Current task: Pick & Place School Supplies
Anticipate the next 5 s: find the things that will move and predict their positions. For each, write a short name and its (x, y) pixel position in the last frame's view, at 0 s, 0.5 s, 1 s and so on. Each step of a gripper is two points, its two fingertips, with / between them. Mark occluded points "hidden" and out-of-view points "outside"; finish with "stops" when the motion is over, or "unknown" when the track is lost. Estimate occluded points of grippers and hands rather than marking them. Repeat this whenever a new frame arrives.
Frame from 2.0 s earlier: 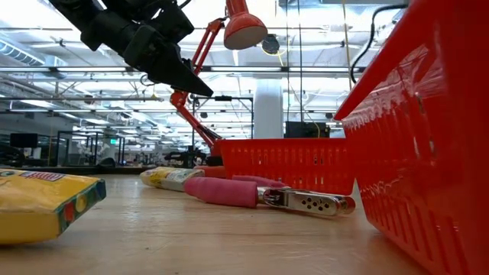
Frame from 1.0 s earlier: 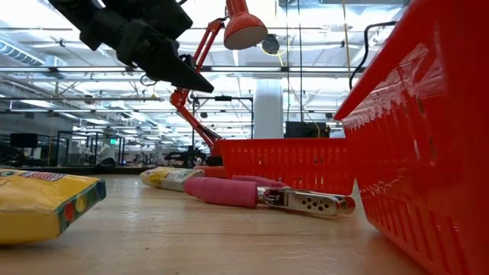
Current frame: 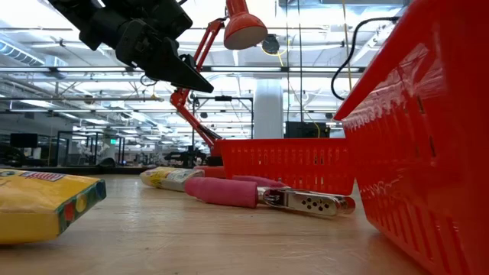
robot's right gripper: (414, 195)/(419, 195) (384, 179)/(387, 179) (340, 128)/(342, 130) (302, 119)/(303, 122) (298, 136)/(298, 136) (321, 135)/(318, 137) (408, 125)/(369, 124) (487, 195)/(417, 174) (433, 212)/(377, 191) (430, 213)/(373, 193) (424, 230)/(371, 211)

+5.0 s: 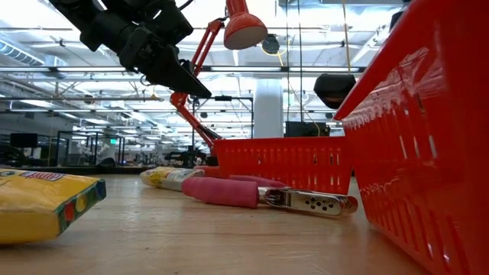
teal eraser: hidden hidden hidden hidden hidden hidden hidden hidden hidden (348, 104) (309, 115)
robot's right gripper: (424, 230)/(371, 211) (414, 229)/(383, 219) (418, 228)/(408, 224) (368, 186)/(368, 186) (394, 177)/(394, 177) (431, 188)/(397, 187) (452, 225)/(408, 217) (424, 234)/(413, 230) (409, 193)/(403, 190) (395, 136)/(391, 136) (307, 121)/(305, 121)

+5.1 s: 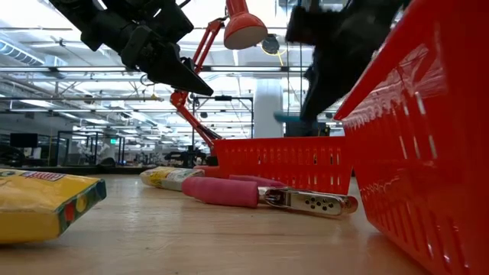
teal eraser: hidden hidden hidden hidden hidden hidden hidden hidden (274, 132) (284, 119) hidden
robot's right gripper: (301, 130)/(300, 131) (303, 155)/(295, 155) (285, 145)/(279, 138) (287, 157)/(282, 155) (282, 180)/(273, 176) (279, 189)/(270, 185) (276, 199)/(268, 194) (269, 181)/(268, 180) (274, 136)/(273, 135) (282, 135)/(281, 135) (281, 141)/(275, 144)

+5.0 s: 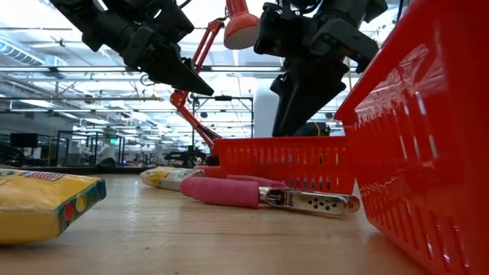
yellow crayon box: (172, 179) (172, 179) (172, 179) (174, 177) (180, 178) (184, 176) (191, 155) (215, 126) (246, 119) (264, 121) (276, 116)
robot's left gripper: (213, 93)/(207, 90) (201, 109)/(193, 105) (175, 117)/(157, 111) (168, 160)/(147, 162) (170, 187)/(149, 193) (164, 188)/(161, 189) (176, 169)/(175, 170) (214, 128)/(213, 129) (236, 134)/(236, 134) (265, 126)/(265, 127) (275, 120)/(275, 121)
robot's right gripper: (281, 141)/(275, 144) (275, 107)/(270, 103) (308, 21)/(305, 25) (332, 64)/(327, 64) (333, 63)/(327, 63) (332, 62)/(327, 63) (326, 67)/(320, 74) (295, 101)/(294, 105) (276, 97)/(277, 100) (284, 109)/(284, 110) (286, 127)/(285, 125)

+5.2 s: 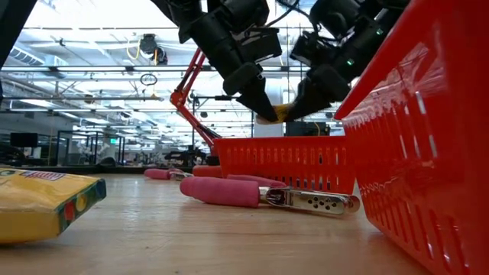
yellow crayon box: (280, 114) (280, 113) (282, 115) (286, 119) (290, 132) hidden hidden hidden hidden hidden hidden
robot's left gripper: (275, 121)/(275, 121) (274, 121)/(275, 121) (271, 106)/(271, 109) (243, 51)/(243, 49) (218, 67)/(217, 64) (215, 71)/(212, 68) (215, 70)/(213, 67) (180, 103)/(162, 92) (115, 97)/(54, 60) (22, 150)/outside outside
robot's right gripper: (282, 128)/(281, 126) (283, 129)/(283, 128) (284, 130)/(284, 129) (286, 132)/(287, 131) (290, 141)/(291, 141) (286, 158)/(288, 157) (280, 156)/(289, 154) (247, 99)/(250, 100) (267, 19)/(264, 33) (285, 43)/(281, 57) (287, 44)/(283, 57)

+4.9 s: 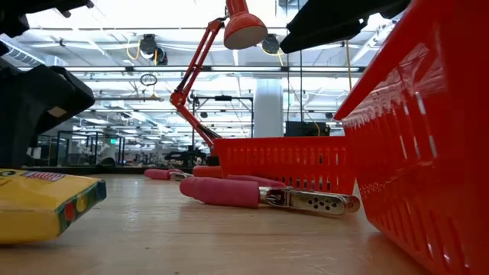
yellow crayon box: (37, 205) (63, 194) (89, 183) (118, 169) (161, 139) (205, 108) (233, 90) (235, 95) (240, 111) (258, 131) hidden
robot's left gripper: outside (7, 232)/outside (50, 224)/(25, 229) (126, 158)/(118, 159) (189, 127)/(185, 127) (220, 101)/(218, 100) (234, 95)/(233, 94) (236, 95)/(234, 96) (223, 58)/(220, 60) (213, 82)/(210, 83) (209, 79)/(207, 80)
robot's right gripper: (288, 43)/(283, 57) (287, 45)/(283, 56) (290, 45)/(284, 56) (266, 67)/(263, 81) (238, 73)/(239, 90) (234, 83)/(236, 99) (233, 96)/(234, 107) (235, 104)/(235, 107) (240, 117)/(240, 118) (258, 138)/(260, 137) (283, 148)/(285, 147)

